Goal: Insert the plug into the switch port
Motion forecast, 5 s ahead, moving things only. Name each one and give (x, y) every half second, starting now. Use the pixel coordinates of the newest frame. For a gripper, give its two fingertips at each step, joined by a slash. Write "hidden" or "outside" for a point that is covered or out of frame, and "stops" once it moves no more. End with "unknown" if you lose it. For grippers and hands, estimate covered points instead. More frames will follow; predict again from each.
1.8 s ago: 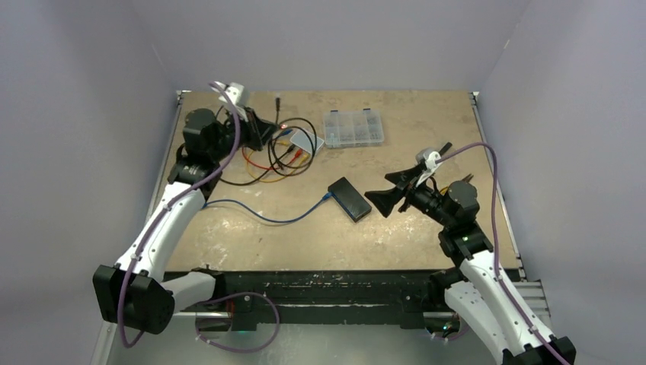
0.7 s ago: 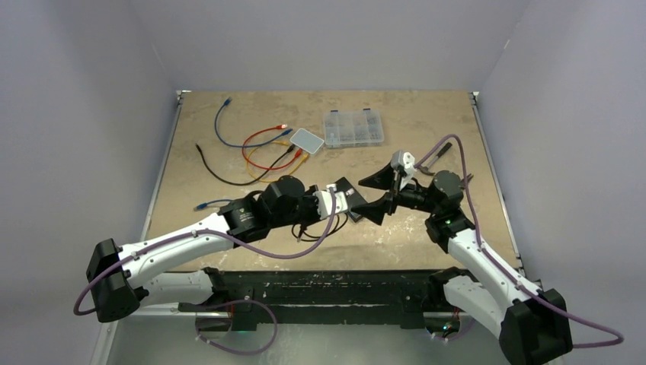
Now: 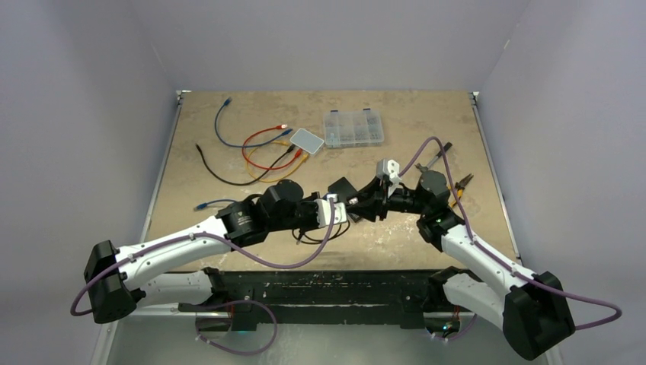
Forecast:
coiled black cable: (321, 224) (321, 229) (320, 241) (320, 242) (320, 242) (320, 242) (320, 243) (320, 243) (313, 237) (287, 215) (273, 201)
robot's left gripper: (330, 213)/(330, 215) (328, 210)/(329, 222) (332, 206)/(335, 226) (336, 202)/(338, 218) (342, 210)/(343, 221) (344, 211)/(344, 219) (343, 214)/(343, 220) (343, 213)/(344, 220) (342, 213)/(342, 214) (299, 165)/(300, 166) (264, 143)/(265, 144)
robot's right gripper: (344, 207)/(346, 199) (345, 208)/(345, 206) (345, 210)/(345, 208) (346, 211)/(346, 209) (346, 211)/(346, 209) (345, 212)/(345, 210) (345, 212)/(345, 210) (345, 213)/(345, 211) (345, 213)/(345, 211) (346, 220)/(347, 197) (344, 204)/(355, 181)

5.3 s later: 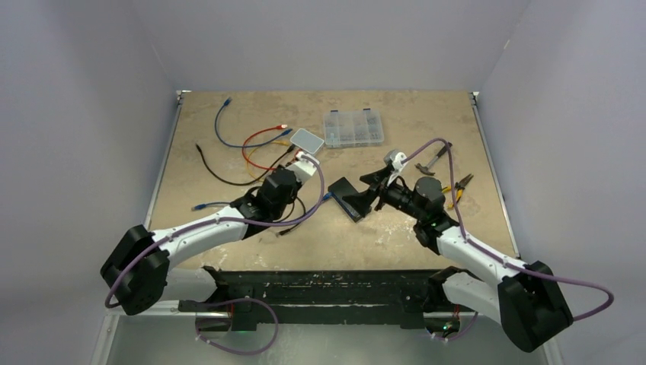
coiled black cable: (286, 208) (288, 211) (288, 211) (288, 212) (289, 211) (290, 211) (291, 211) (292, 210) (294, 210) stops
robot's left gripper: (285, 174)/(286, 175) (305, 194)/(306, 195) (311, 213)/(312, 213) (323, 217)/(324, 218) (327, 214)/(327, 215) (329, 210)/(330, 211) (328, 209)/(328, 210) (329, 210)/(330, 210) stops
robot's right gripper: (343, 195)/(359, 177) (348, 174)/(367, 165) (344, 180)/(362, 173) (345, 187)/(359, 183) (341, 190)/(350, 186) stops

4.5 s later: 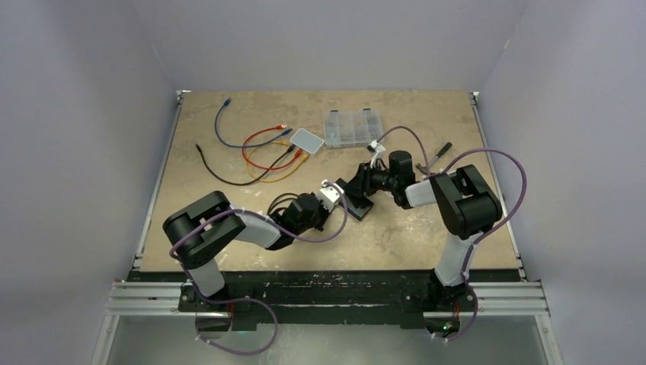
blue ethernet cable: (244, 128) (244, 128) (244, 128) (244, 128) (244, 128) (244, 128) (245, 128) (246, 124) (240, 108) (241, 110) (282, 174)
robot's left gripper: (330, 208)/(331, 209) (332, 205)/(333, 206) (335, 200)/(336, 201) (335, 191)/(342, 196) (285, 148)/(307, 149) (227, 142)/(245, 128) (223, 146)/(235, 134) (230, 142)/(231, 141) (214, 99)/(215, 98) (216, 102)/(217, 102) (265, 155)/(266, 155)
robot's right gripper: (342, 189)/(348, 186) (342, 186)/(346, 184) (343, 181)/(348, 179) (350, 182)/(367, 179) (361, 173)/(383, 172) (361, 174)/(382, 173) (361, 174)/(383, 173) (361, 174)/(383, 173) (361, 174)/(382, 173) (360, 173)/(381, 170) (357, 174)/(377, 167)

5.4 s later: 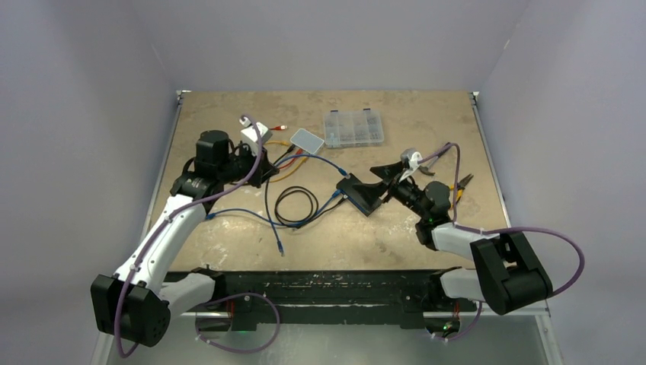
blue ethernet cable: (294, 190) (298, 198) (299, 201) (299, 200) (297, 197) (298, 195) (300, 193) (300, 195) (296, 199) (295, 201) (294, 205)
robot's left gripper: (278, 169)/(278, 170) (285, 177)/(286, 178) (284, 177)/(285, 178) (285, 177)/(285, 178) (283, 175)/(284, 176) (263, 148)/(275, 158) (283, 138)/(297, 162) (325, 168)/(325, 197) (347, 192)/(341, 207) (342, 186)/(337, 196) (339, 189)/(337, 193)
robot's right gripper: (353, 183)/(369, 168) (348, 195)/(360, 173) (350, 193)/(361, 173) (351, 192)/(360, 176) (353, 187)/(353, 186) (349, 188)/(349, 188) (347, 188)/(347, 188) (343, 190)/(343, 190) (340, 192)/(340, 192) stops

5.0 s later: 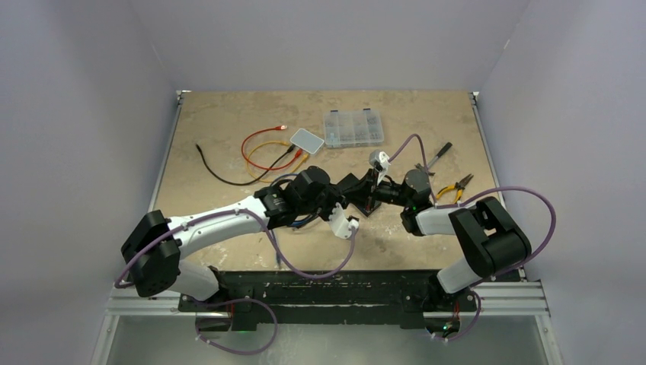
blue ethernet cable: (294, 205) (297, 218) (306, 214) (319, 229) (331, 251) (336, 256) stops
robot's left gripper: (339, 189)/(337, 193) (336, 189)/(335, 191) (326, 159)/(327, 161) (333, 167)/(334, 168) (334, 193)/(335, 194) (340, 207)/(341, 208) (340, 213)/(341, 214) (343, 213)/(344, 214) stops
robot's right gripper: (337, 194)/(337, 194) (337, 196)/(338, 191) (339, 193)/(350, 173) (350, 175)/(371, 167) (352, 180)/(374, 178) (348, 184)/(370, 182) (341, 188)/(358, 185) (347, 189)/(363, 188) (348, 191)/(361, 189) stops

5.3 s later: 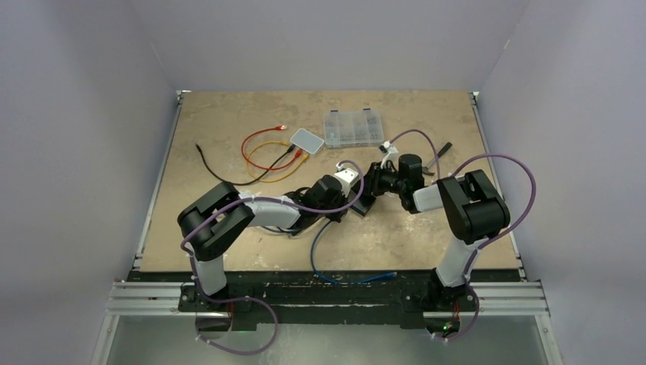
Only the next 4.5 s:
black network switch: (358, 193) (357, 190) (354, 187) (350, 184) (348, 182) (346, 181) (344, 187) stops
coiled black cable: (301, 210) (299, 207) (296, 203) (291, 199) (288, 196) stops
blue ethernet cable: (276, 217) (275, 214) (273, 211) (269, 208) (267, 205) (266, 205) (265, 209) hidden hidden hidden
robot's left gripper: (344, 208)/(345, 209) (341, 203)/(342, 204) (343, 196)/(344, 196) (334, 190)/(336, 191) (333, 188)/(335, 189) (333, 188)/(334, 188) (330, 195)/(332, 197) (323, 195)/(328, 199) (320, 200)/(326, 205) (324, 203)/(325, 204)
robot's right gripper: (351, 186)/(354, 186) (350, 183)/(352, 183) (349, 177)/(351, 176) (348, 177)/(350, 176) (347, 176)/(349, 176) (346, 175)/(348, 174) (346, 183)/(349, 182) stops

